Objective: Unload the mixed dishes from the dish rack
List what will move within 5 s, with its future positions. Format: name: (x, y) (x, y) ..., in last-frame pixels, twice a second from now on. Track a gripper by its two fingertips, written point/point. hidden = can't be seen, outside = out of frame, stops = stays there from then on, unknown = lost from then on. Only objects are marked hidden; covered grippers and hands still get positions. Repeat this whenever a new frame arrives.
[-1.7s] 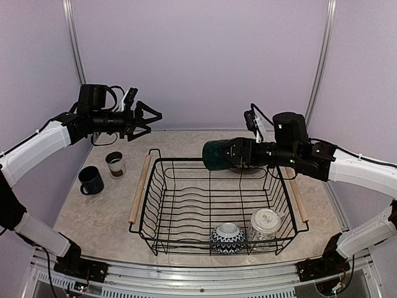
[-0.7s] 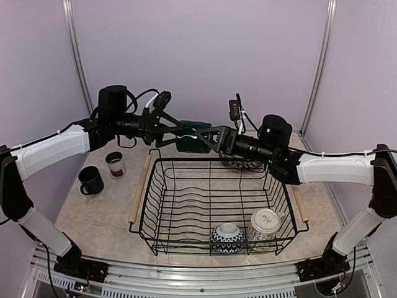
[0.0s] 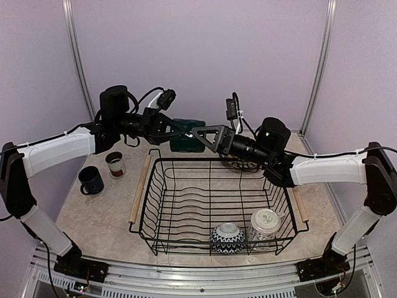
dark green mug: (187, 135) (170, 131) (152, 126) (140, 135) (136, 150) (134, 163) (135, 165) (137, 166) stops
robot's left gripper: (186, 133)/(185, 132) (181, 130)/(180, 129) (162, 124)/(162, 123) (131, 128)/(132, 128) (140, 152)/(141, 151) (144, 161)/(146, 161) (145, 167)/(150, 167) (139, 166)/(149, 166) (130, 148)/(148, 147) (121, 134)/(143, 129) (113, 113)/(134, 106)
robot's right gripper: (193, 130)/(198, 133) (193, 129)/(200, 132) (203, 121)/(211, 123) (206, 124)/(217, 125) (210, 128)/(222, 129) (213, 129)/(224, 131) (214, 130)/(225, 131) (215, 134)/(228, 135) (220, 141)/(241, 136) (243, 194)/(263, 182) (249, 223)/(269, 206)

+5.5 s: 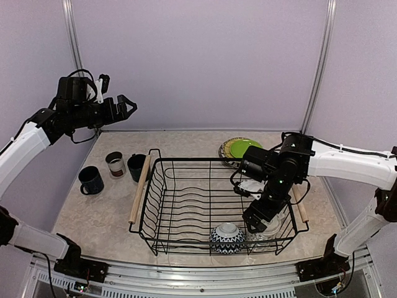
white floral mug with orange interior: (264, 228) (265, 230) (264, 228) (258, 218) (248, 196) (235, 174) (217, 158) (209, 154) (201, 150) (192, 146) (180, 142)
robot's left gripper: (116, 114)/(136, 107) (118, 115)/(138, 109) (119, 116)/(139, 109) (119, 116)/(140, 110) (120, 116)/(141, 110) (136, 117)/(152, 111) (176, 133)/(179, 126) (194, 151)/(194, 141) (196, 149)/(194, 142) (194, 143)/(193, 142) (181, 137)/(181, 136)
robot's right gripper: (250, 231)/(269, 212) (251, 237)/(270, 217) (253, 235)/(270, 216) (245, 222)/(263, 205) (241, 187)/(263, 179) (234, 169)/(251, 169) (220, 151)/(233, 154) (211, 149)/(222, 151) (207, 143)/(216, 144) (205, 143)/(211, 143) (214, 129)/(223, 131)

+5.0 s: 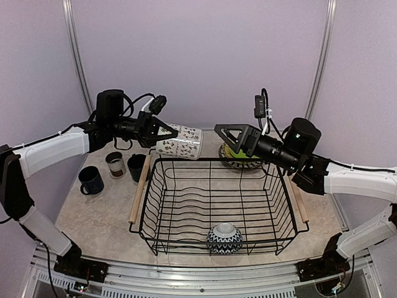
white floral mug with orange interior: (179, 142) (133, 129) (120, 151) (113, 173) (113, 183) stops
robot's left gripper: (177, 135)/(177, 134) (138, 124)/(140, 123) (119, 153)/(120, 152) (121, 167)/(123, 166) (121, 174)/(122, 172) (124, 178)/(125, 176) (122, 178)/(125, 175) (120, 180)/(128, 172) (114, 175)/(128, 159) (112, 152)/(129, 133) (125, 140)/(142, 123)
robot's right gripper: (216, 127)/(225, 129) (217, 132)/(229, 134) (217, 132)/(230, 134) (216, 132)/(230, 133) (224, 128)/(239, 130) (224, 130)/(239, 132) (224, 132)/(239, 134) (224, 139)/(241, 140) (225, 158)/(245, 155) (212, 219)/(233, 209) (214, 228)/(233, 218)

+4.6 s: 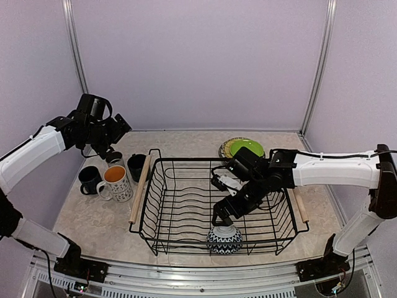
robot's left gripper: (113, 149)/(130, 129) (126, 140)/(143, 123) (129, 139)/(146, 122) (129, 139)/(146, 122) (130, 139)/(146, 122) (130, 139)/(146, 123) (131, 140)/(147, 124) (134, 139)/(150, 123) (137, 137)/(155, 124) (138, 136)/(157, 125) (147, 133)/(167, 128)
robot's right gripper: (213, 223)/(234, 212) (214, 229)/(232, 218) (215, 230)/(231, 222) (216, 231)/(230, 224) (217, 229)/(227, 223) (216, 228)/(226, 223) (224, 221)/(232, 218) (230, 220)/(246, 213) (225, 225)/(239, 219) (226, 220)/(240, 214) (229, 216)/(246, 208)

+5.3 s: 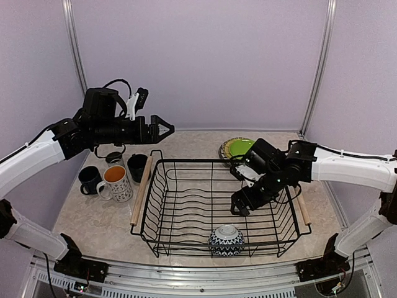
blue zigzag bowl with red interior: (226, 241) (226, 241) (226, 241) (226, 241) (226, 241) (225, 238) (223, 234) (219, 228) (212, 218) (205, 219) (202, 221)
black wire dish rack: (219, 207) (219, 207) (219, 207) (219, 207) (219, 207) (217, 204) (215, 202) (212, 198) (208, 199) (205, 203) (203, 206)
robot's left gripper: (154, 131)/(174, 130) (183, 147)/(203, 148) (207, 189)/(230, 192) (216, 214)/(238, 220) (215, 223)/(237, 231) (214, 224)/(234, 232) (215, 221)/(230, 225) (212, 214)/(226, 217) (210, 205)/(223, 207) (205, 204)/(218, 206) (202, 204)/(216, 207)
robot's right gripper: (232, 212)/(251, 202) (237, 213)/(256, 200) (259, 173)/(280, 164) (257, 179)/(279, 166) (253, 185)/(274, 171) (254, 192)/(274, 177) (247, 212)/(263, 197) (239, 216)/(252, 204) (231, 219)/(241, 209) (222, 223)/(235, 209) (210, 225)/(222, 210)

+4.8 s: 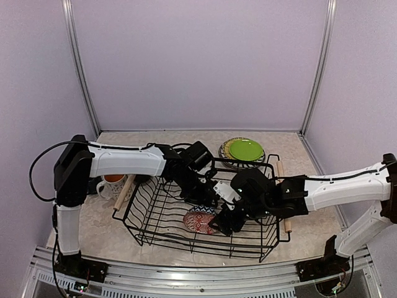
blue zigzag bowl with red interior: (201, 220) (204, 222) (207, 223) (212, 208) (227, 156) (274, 112) (288, 148) (283, 166) (281, 171) stops
robot's left gripper: (203, 205)/(216, 207) (199, 202)/(216, 205) (192, 189)/(213, 191) (176, 148)/(200, 149) (129, 96)/(153, 96) (117, 101)/(143, 105) (112, 98)/(139, 101) stops
robot's right gripper: (210, 225)/(223, 208) (212, 215)/(218, 209) (217, 212)/(217, 211) (225, 197)/(226, 196) (240, 152)/(241, 152) (287, 110)/(288, 110) (300, 156)/(300, 156) (291, 175)/(292, 175) (289, 178)/(290, 179) (288, 176)/(291, 178) (286, 169)/(301, 177)

